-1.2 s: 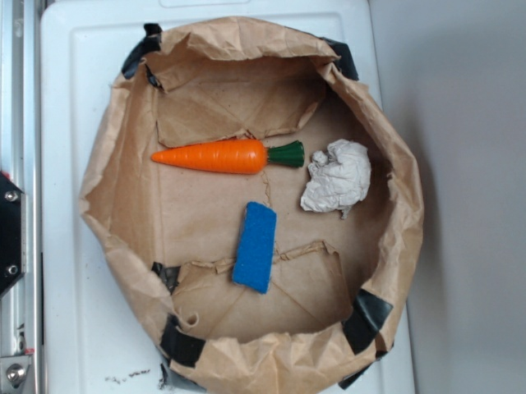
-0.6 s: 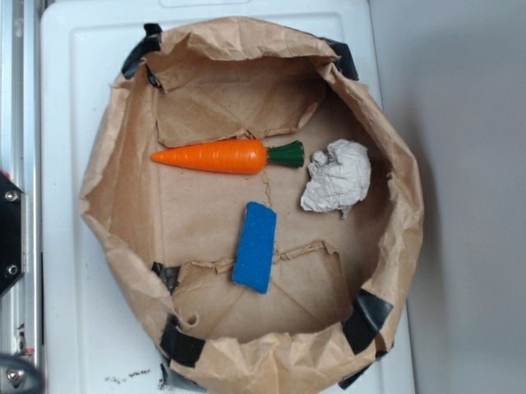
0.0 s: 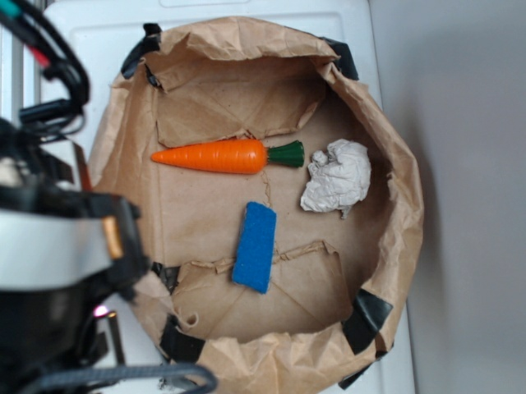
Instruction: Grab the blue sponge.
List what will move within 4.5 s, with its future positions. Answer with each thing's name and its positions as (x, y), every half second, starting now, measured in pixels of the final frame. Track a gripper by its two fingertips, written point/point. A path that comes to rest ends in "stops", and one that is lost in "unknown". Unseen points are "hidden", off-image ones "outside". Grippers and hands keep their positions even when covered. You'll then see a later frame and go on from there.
black robot gripper: (113, 314)/(79, 148) (293, 263)/(288, 127) (304, 250)/(302, 119) (221, 207)/(245, 94) (177, 222)/(197, 135) (203, 245)/(224, 162) (230, 269)/(251, 188) (249, 280)/(269, 213) (250, 256)/(263, 221) (268, 251)/(281, 217)

